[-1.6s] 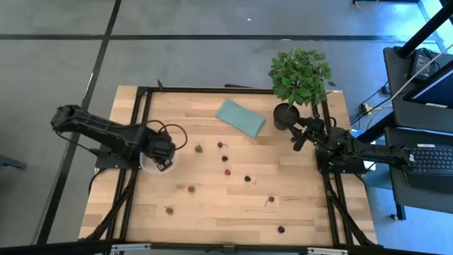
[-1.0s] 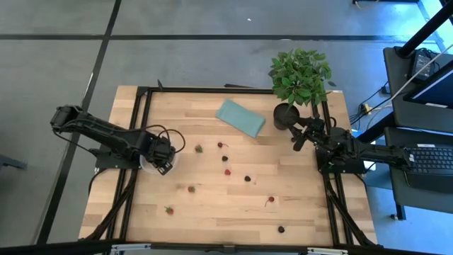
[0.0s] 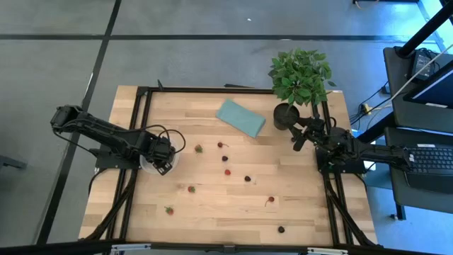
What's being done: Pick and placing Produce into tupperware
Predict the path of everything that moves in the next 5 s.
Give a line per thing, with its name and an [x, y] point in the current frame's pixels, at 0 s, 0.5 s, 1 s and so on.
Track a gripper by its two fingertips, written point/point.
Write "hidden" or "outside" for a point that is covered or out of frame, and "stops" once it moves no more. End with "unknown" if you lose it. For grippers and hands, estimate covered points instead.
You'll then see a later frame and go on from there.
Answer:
robot's left gripper: [158, 159]/[161, 163] [157, 159]/[162, 165] [183, 158]/[185, 166] [193, 176]/[193, 185] [191, 184]/[190, 193] [192, 182]/[191, 192] [191, 183]/[191, 192] [192, 183]/[192, 192] [192, 183]/[192, 190] [192, 184]/[192, 188] [187, 176]/[187, 179]

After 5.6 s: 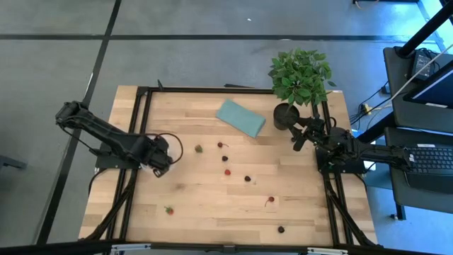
robot's left gripper: [155, 156]/[157, 159] [154, 161]/[157, 164] [154, 161]/[157, 163] [154, 161]/[157, 163] [154, 160]/[158, 164] [153, 160]/[158, 165] [171, 168]/[171, 175] [174, 190]/[170, 197] [176, 199]/[171, 205] [175, 203]/[172, 210] [178, 200]/[176, 207]

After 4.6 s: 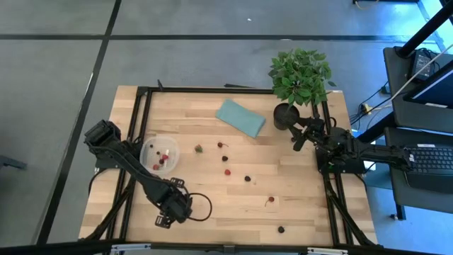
robot's left gripper: [176, 202]/[173, 210] [178, 200]/[176, 208] [179, 199]/[177, 211] [177, 203]/[174, 214] [174, 206]/[171, 217] [172, 206]/[170, 215] [171, 207]/[169, 216] [171, 208]/[171, 213] [168, 191]/[168, 196] [166, 155]/[168, 159] [162, 151]/[164, 154]

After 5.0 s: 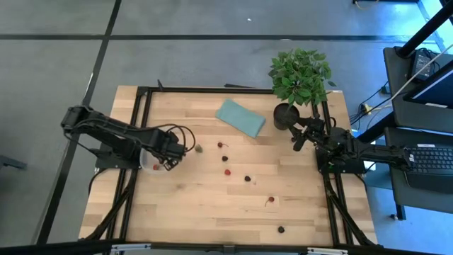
robot's left gripper: [162, 151]/[164, 154] [161, 150]/[164, 154] [160, 151]/[165, 156] [176, 146]/[181, 155] [196, 135]/[201, 143] [197, 138]/[201, 146] [194, 142]/[201, 148] [195, 145]/[203, 150] stops

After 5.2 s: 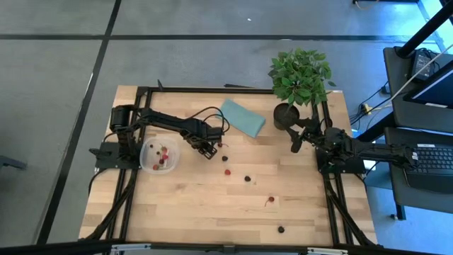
robot's left gripper: [198, 145]/[202, 148] [195, 143]/[199, 148] [171, 143]/[176, 147] [161, 148]/[167, 152] [162, 149]/[167, 152] [161, 148]/[168, 153] [172, 143]/[181, 151] [212, 131]/[214, 143] [220, 137]/[221, 148] [221, 143]/[221, 153] [221, 144]/[221, 152]

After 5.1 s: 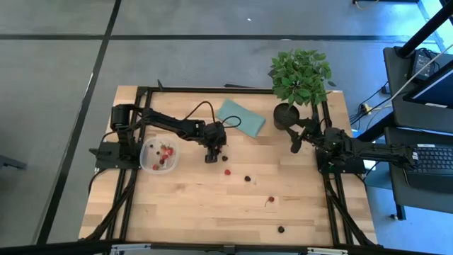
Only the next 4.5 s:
robot's left gripper: [221, 143]/[221, 151] [221, 143]/[221, 150] [221, 143]/[221, 151] [222, 145]/[222, 149] [207, 141]/[207, 145] [175, 143]/[177, 146] [159, 153]/[162, 155] stops

